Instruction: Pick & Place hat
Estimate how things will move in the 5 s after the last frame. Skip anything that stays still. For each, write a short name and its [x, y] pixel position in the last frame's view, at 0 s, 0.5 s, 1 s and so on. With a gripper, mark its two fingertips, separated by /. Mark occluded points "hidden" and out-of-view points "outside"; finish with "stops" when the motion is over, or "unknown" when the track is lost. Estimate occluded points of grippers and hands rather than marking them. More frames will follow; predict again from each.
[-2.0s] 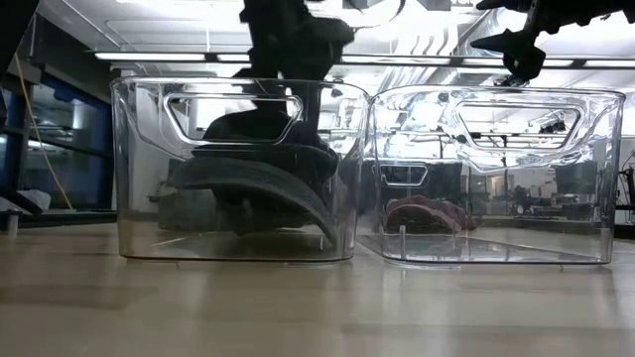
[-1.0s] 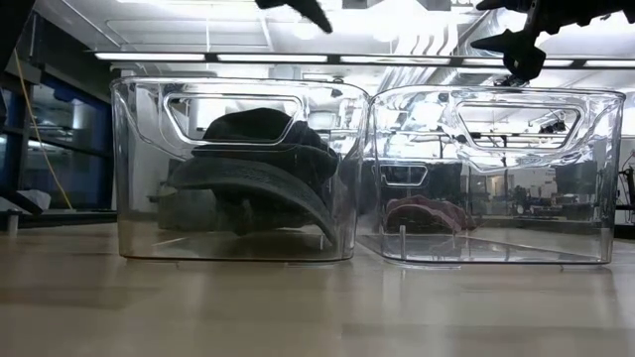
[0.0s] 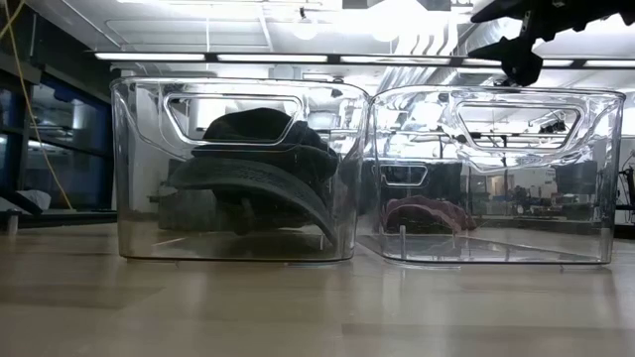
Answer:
maroon baseball cap: [427, 215] [427, 215] [427, 215] [427, 215] [427, 215] [427, 215] [427, 215] [427, 215] [424, 216] [420, 215] [414, 205]
robot's left gripper: outside outside outside [206, 44]/[207, 16] [197, 80]/[200, 55] [193, 74]/[190, 47] [173, 75]/[169, 49] [166, 69]/[161, 41] [166, 71]/[163, 44] [167, 73]/[164, 47] [167, 74]/[165, 49]
robot's right gripper: [471, 21]/[467, 53] [465, 30]/[464, 62] [444, 31]/[444, 61] [419, 60]/[429, 86] [407, 119]/[428, 131] [412, 168]/[436, 176] [408, 186]/[433, 193] [403, 203]/[429, 210] [403, 210]/[421, 216] [408, 211]/[409, 212] [405, 190]/[405, 190]

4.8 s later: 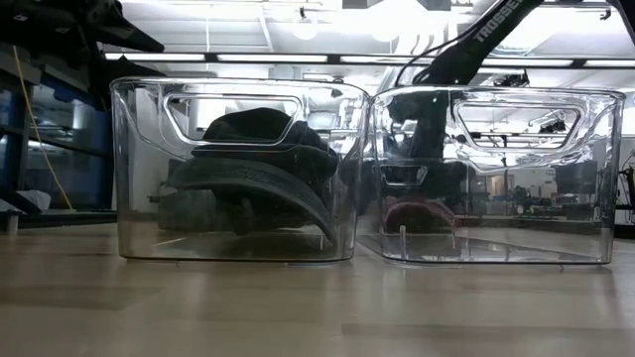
maroon baseball cap: [418, 213] [409, 193] [404, 163] [408, 122] [420, 77] [444, 18] hidden hidden hidden hidden [415, 0]
robot's right gripper: [406, 200]/[407, 200] [405, 172]/[405, 172] [413, 141]/[413, 141] [413, 107]/[413, 107] [418, 66]/[418, 66] outside outside outside outside outside outside

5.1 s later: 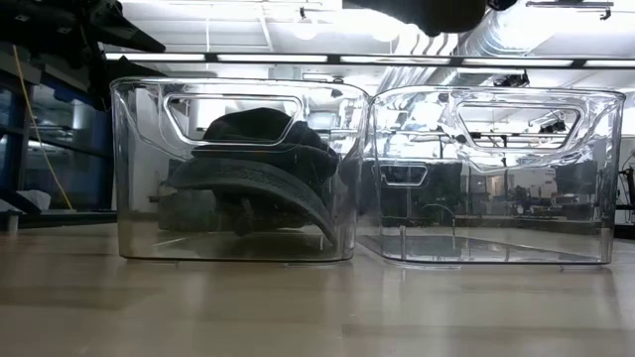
maroon baseball cap: [415, 0] [397, 31] [429, 87] [455, 112] [464, 146] [469, 172] [476, 184] [483, 196] [491, 207] stops
clear plastic bin: [488, 176] [488, 176] [488, 176] [488, 176] [490, 176] [496, 175] [505, 175] [514, 175] [524, 175] stops
robot's right gripper: outside [395, 5]/[395, 5] [415, 75]/[415, 75] [453, 97]/[453, 97] [453, 123]/[453, 123] [416, 128]/[416, 128] [403, 138]/[403, 138] [439, 161]/[439, 161] [466, 197]/[466, 197] [454, 174]/[470, 179] [437, 137]/[476, 155]

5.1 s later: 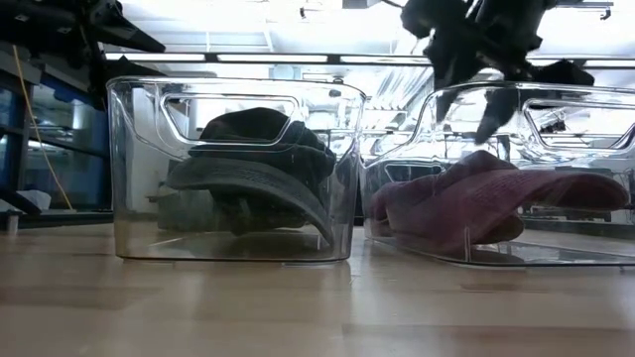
robot's right gripper: [435, 124]/[473, 145] [423, 65]/[446, 91] [459, 12]/[466, 37] outside/[506, 1] outside outside [485, 36]/[485, 36] [492, 46]/[492, 46] [489, 95]/[489, 95] [488, 104]/[488, 104] [491, 102]/[491, 102]

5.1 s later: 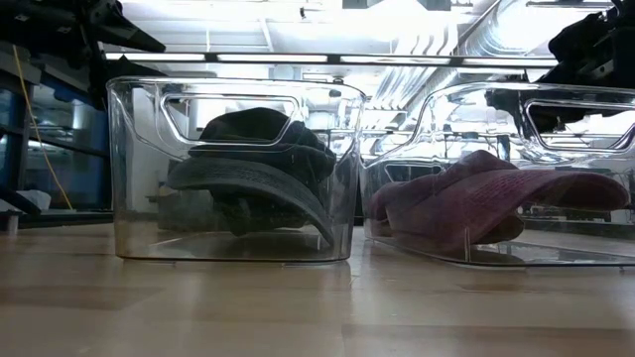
robot's left gripper: [168, 73]/[165, 47] [168, 73]/[166, 48] [169, 71]/[166, 45] [177, 68]/[176, 42] [203, 41]/[200, 17] [220, 59]/[212, 42] [229, 117]/[218, 112] [227, 144]/[220, 143] [246, 154]/[233, 153] [238, 172]/[224, 170] [234, 185]/[216, 182]

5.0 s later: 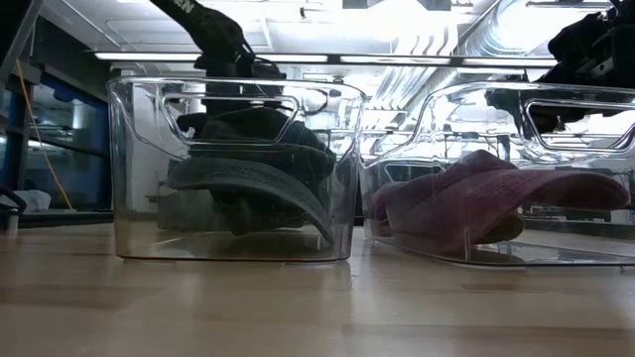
dark grey baseball cap: [230, 207] [232, 207] [233, 207] [235, 207] [241, 196] [254, 163] [264, 120] [258, 87] [254, 70] [256, 65] [256, 81]
robot's left gripper: [234, 185]/[216, 182] [243, 194]/[225, 195] [239, 194]/[231, 195] [236, 194]/[236, 194] [230, 192]/[230, 192] [247, 153]/[247, 153] [262, 103]/[262, 103] [259, 72]/[259, 72] [255, 48]/[255, 48] [252, 51]/[252, 51] [254, 56]/[254, 56]

